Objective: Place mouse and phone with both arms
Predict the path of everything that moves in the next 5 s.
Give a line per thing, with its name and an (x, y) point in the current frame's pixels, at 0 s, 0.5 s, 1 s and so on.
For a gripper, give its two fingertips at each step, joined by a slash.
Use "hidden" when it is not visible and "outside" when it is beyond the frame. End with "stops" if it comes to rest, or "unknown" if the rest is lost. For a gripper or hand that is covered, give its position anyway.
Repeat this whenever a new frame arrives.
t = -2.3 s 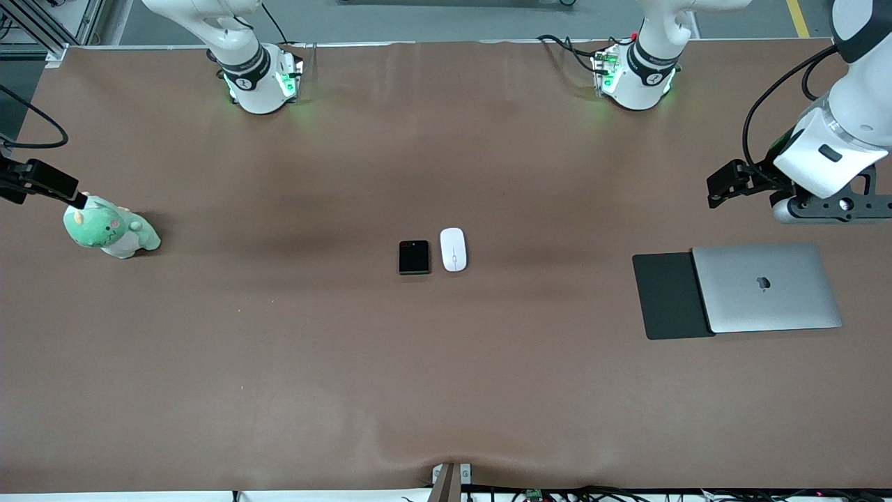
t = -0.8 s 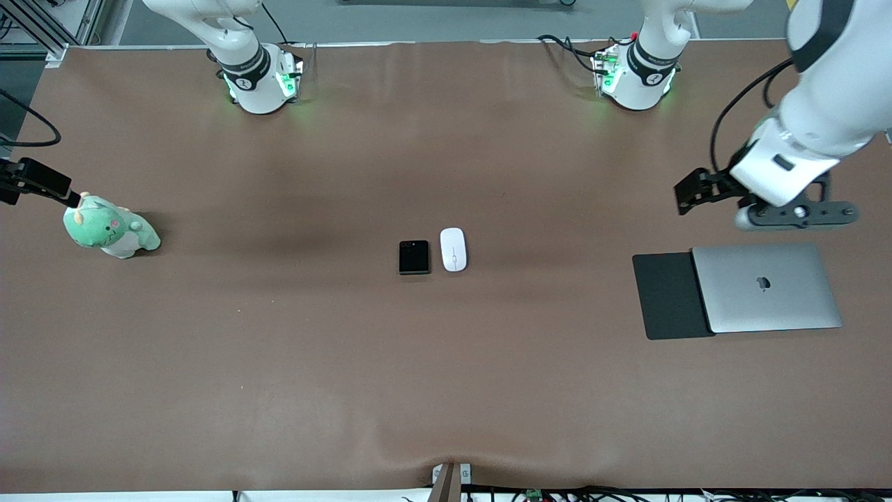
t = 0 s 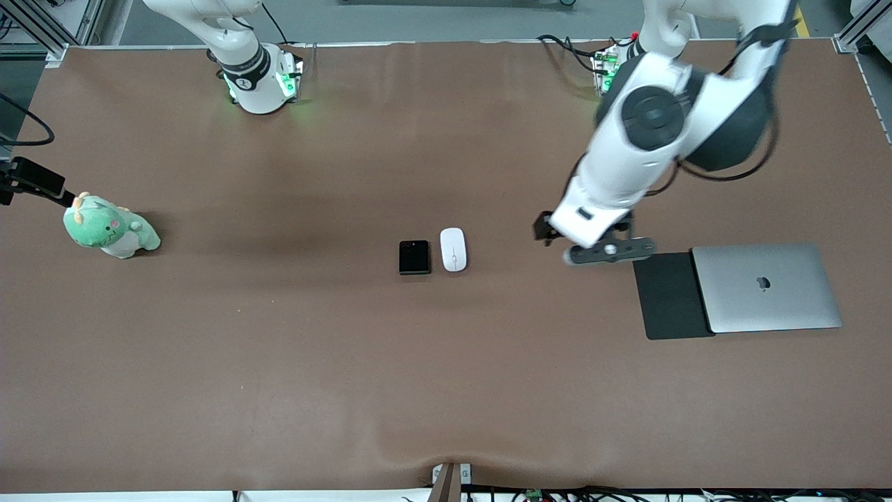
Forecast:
white computer mouse: (453, 250) (453, 250) hidden hidden hidden hidden hidden hidden hidden (611, 275) (664, 287)
robot's left gripper: (547, 241)/(595, 236) (482, 254)/(523, 247) (457, 258)/(494, 251) (442, 258)/(478, 252) (437, 260)/(472, 255) (436, 259)/(470, 254) (442, 263)/(464, 259) (466, 265)/(490, 260) (532, 275)/(557, 270) (609, 293)/(635, 291) (654, 303)/(679, 299)
robot's right gripper: (13, 200)/(70, 202) (15, 200)/(71, 202) (16, 200)/(72, 202) (11, 200)/(68, 200) (34, 204)/(88, 202) (105, 219)/(156, 210) (137, 228)/(185, 217) (156, 235)/(202, 224) (225, 237)/(269, 225) (318, 249)/(360, 240) (391, 255)/(429, 249)

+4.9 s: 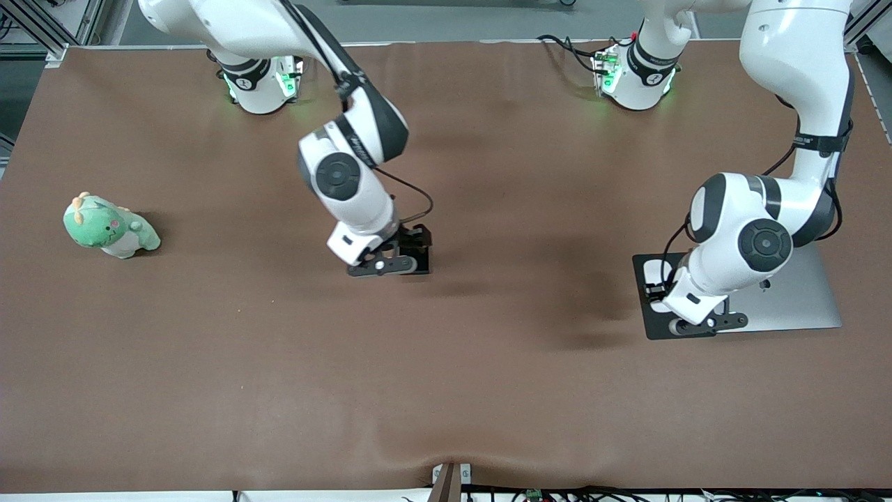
white computer mouse: (659, 283) (679, 301) (672, 303) stops
black folded phone: (414, 257) (414, 257) (414, 257) (414, 257) (405, 262) (395, 269) (340, 265) (255, 245) (173, 235) (133, 239) (138, 247)
robot's left gripper: (647, 299)/(673, 296) (669, 315)/(693, 311) (657, 318)/(680, 315) (657, 317)/(679, 314) (655, 315)/(681, 311) (658, 321)/(695, 316) (659, 302)/(703, 300) (666, 256)/(716, 254) (667, 232)/(720, 229) (667, 223)/(720, 220) (668, 223)/(720, 220)
robot's right gripper: (380, 254)/(419, 249) (395, 255)/(431, 250) (393, 256)/(428, 253) (401, 255)/(435, 252) (400, 260)/(428, 258) (380, 266)/(410, 266) (323, 257)/(356, 258) (240, 236)/(276, 234) (150, 225)/(188, 224) (108, 231)/(145, 230) (126, 242)/(159, 240)

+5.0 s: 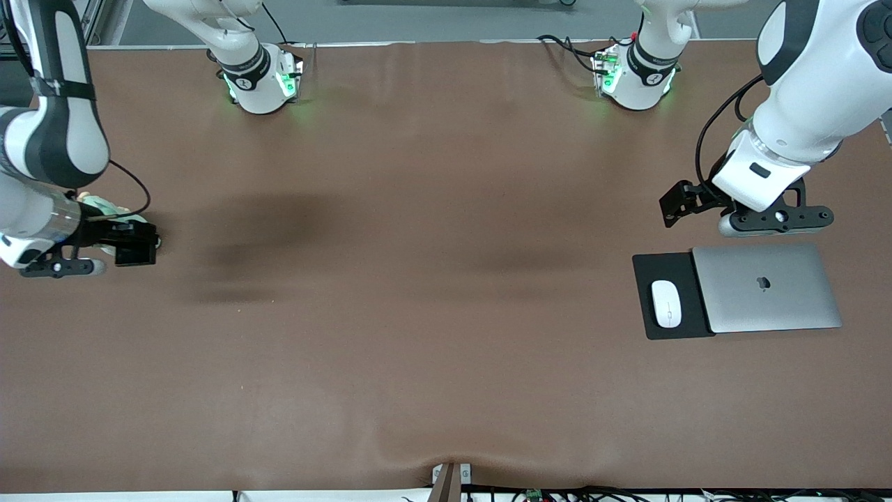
black folded phone: (137, 247) (153, 247) (170, 247) (184, 247) (188, 247) stops
robot's left gripper: (668, 223)/(720, 220) (668, 223)/(721, 220) (668, 223)/(721, 220) (676, 216)/(731, 214) (680, 201)/(737, 199) (691, 190)/(748, 188) stops
robot's right gripper: (122, 242)/(155, 240) (153, 242)/(184, 240) (162, 241)/(191, 241) (171, 241)/(199, 242) (174, 241)/(202, 242) (176, 242)/(204, 243) (172, 240)/(206, 241) (132, 239)/(169, 239) (127, 249)/(168, 247) (144, 246)/(189, 244) (108, 222)/(162, 220)

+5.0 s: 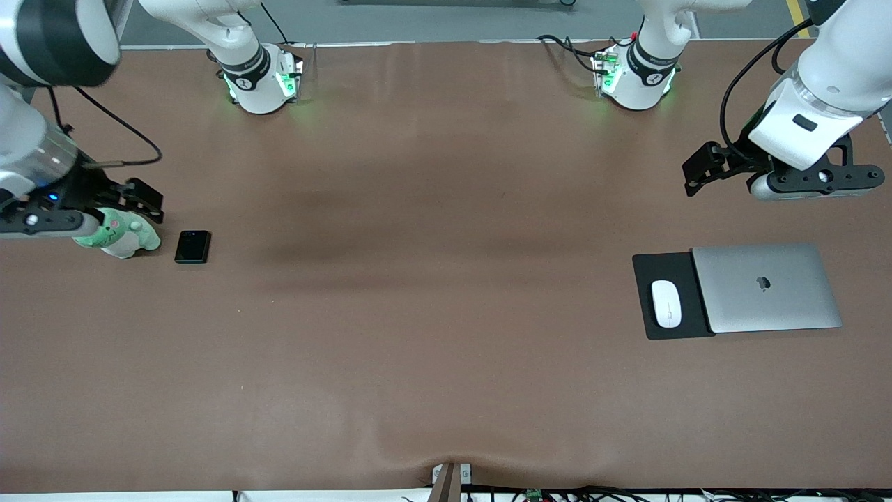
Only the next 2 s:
robot's right gripper: (105, 221)/(159, 219) (39, 197)/(96, 193) outside/(56, 173) (17, 177)/(78, 177) (16, 181)/(77, 181)

